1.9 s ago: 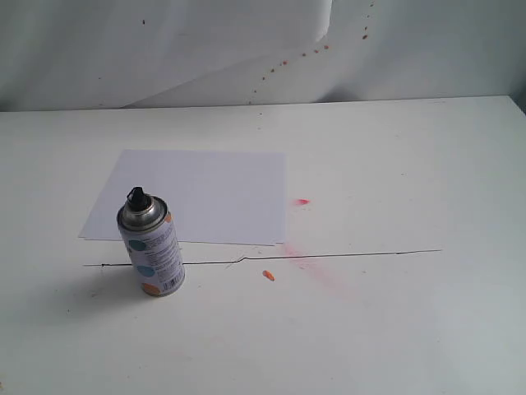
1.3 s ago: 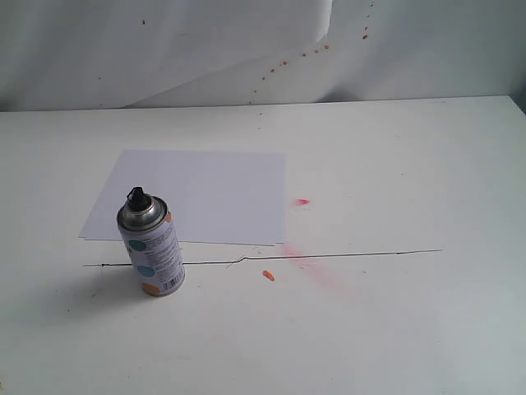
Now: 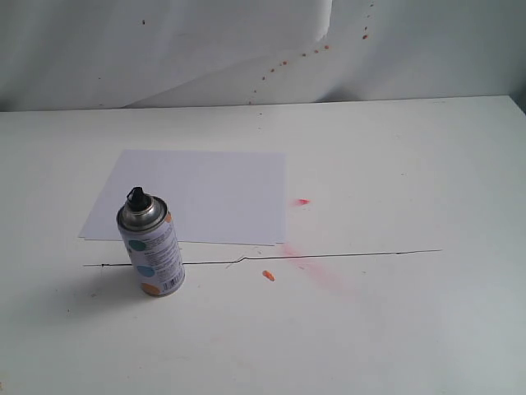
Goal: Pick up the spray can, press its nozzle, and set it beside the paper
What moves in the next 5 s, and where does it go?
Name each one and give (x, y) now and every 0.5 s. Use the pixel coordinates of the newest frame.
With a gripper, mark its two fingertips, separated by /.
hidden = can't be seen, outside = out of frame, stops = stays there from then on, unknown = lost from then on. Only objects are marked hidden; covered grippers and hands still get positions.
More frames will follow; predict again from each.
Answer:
robot's left gripper: outside outside outside outside (94, 253)/(94, 253) (116, 286)/(116, 286) (116, 286)/(116, 286) (108, 296)/(125, 304) (73, 263)/(126, 278) (90, 268)/(139, 293) (77, 263)/(130, 279)

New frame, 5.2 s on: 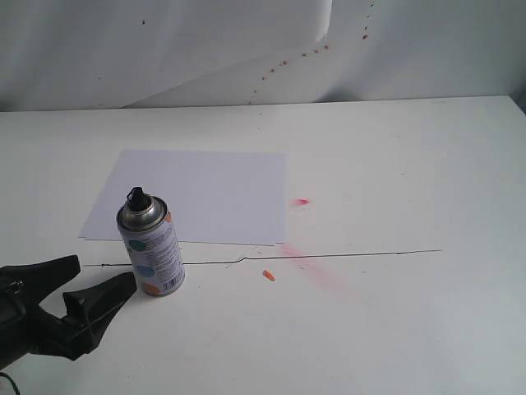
robot's left gripper: (77, 263)/(130, 279) (95, 237)/(145, 253) (110, 245)/(156, 257) (122, 232)/(166, 244) (149, 233)/(193, 245) (146, 227)/(190, 236) (153, 219)/(196, 230) (162, 222)/(195, 233) (162, 222)/(196, 234) (153, 219)/(199, 232) (153, 226)/(198, 238)

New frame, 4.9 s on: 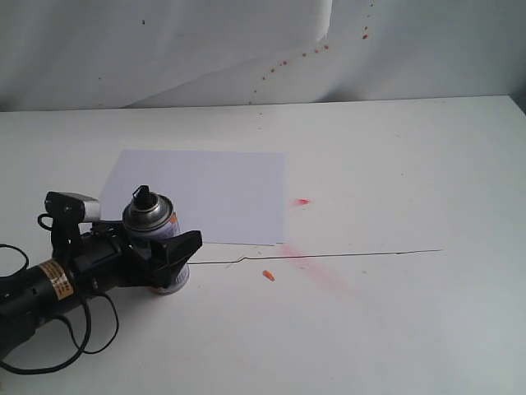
spray can with black nozzle: (157, 243) (157, 243) (157, 243) (157, 243) (157, 243) (157, 243) (157, 243) (157, 243) (132, 225) (121, 184) (129, 143)
robot's left gripper: (153, 225)/(198, 237) (153, 225)/(198, 239) (154, 228)/(200, 243) (156, 232)/(201, 249) (157, 232)/(203, 251) (157, 231)/(203, 250) (163, 230)/(195, 242) (164, 231)/(194, 242) (139, 219)/(173, 235) (129, 186)/(165, 201) (123, 134)/(160, 143)

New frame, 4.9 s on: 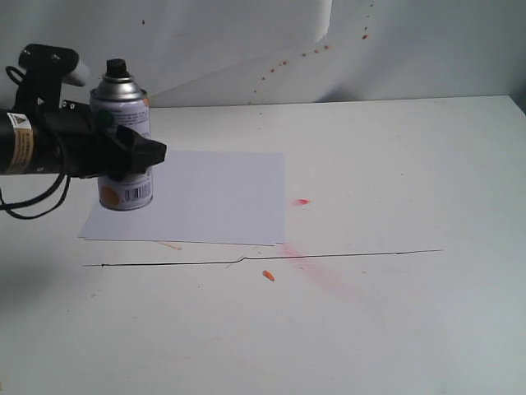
spray can with black nozzle: (122, 142) (154, 149) (152, 158) (151, 167) (146, 173) (129, 169) (113, 164) (120, 170) (128, 176) (126, 176) (116, 171)
robot's left gripper: (125, 141)/(162, 152) (162, 155)/(191, 160) (164, 162)/(194, 168) (159, 154)/(192, 163) (151, 176)/(183, 184) (120, 169)/(154, 172) (114, 171)/(150, 170) (125, 176)/(158, 183) (136, 170)/(162, 195) (134, 167)/(158, 196) (117, 173)/(151, 182)

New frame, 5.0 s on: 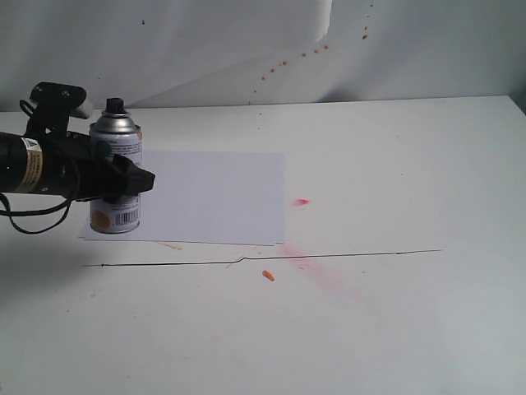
spray can with black nozzle: (116, 171) (126, 171) (136, 171) (145, 171) (165, 176) (164, 174) (170, 165) (163, 141) (135, 132) (125, 132) (120, 132)
robot's left gripper: (117, 173)/(151, 182) (127, 214)/(153, 239) (137, 173)/(164, 194) (152, 177)/(182, 180) (177, 187)/(202, 182) (177, 194)/(202, 179) (181, 196)/(206, 184) (178, 141)/(198, 161) (140, 121)/(162, 151) (115, 116)/(135, 149) (123, 118)/(142, 151)

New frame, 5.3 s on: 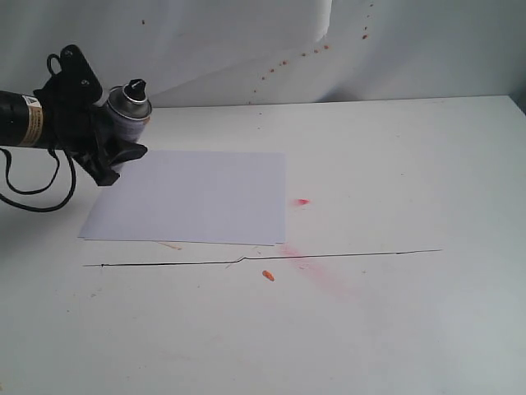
spray can with black nozzle: (121, 132) (125, 132) (123, 132) (122, 135) (128, 134) (136, 135) (121, 100) (106, 108) (93, 132) (87, 160) (91, 174)
robot's left gripper: (124, 118)/(143, 151) (132, 122)/(151, 154) (131, 122)/(151, 153) (125, 123)/(146, 154) (135, 125)/(160, 146) (141, 144)/(167, 132) (120, 117)/(153, 105) (101, 126)/(143, 132) (92, 117)/(127, 146) (86, 148)/(109, 185) (99, 162)/(107, 205)

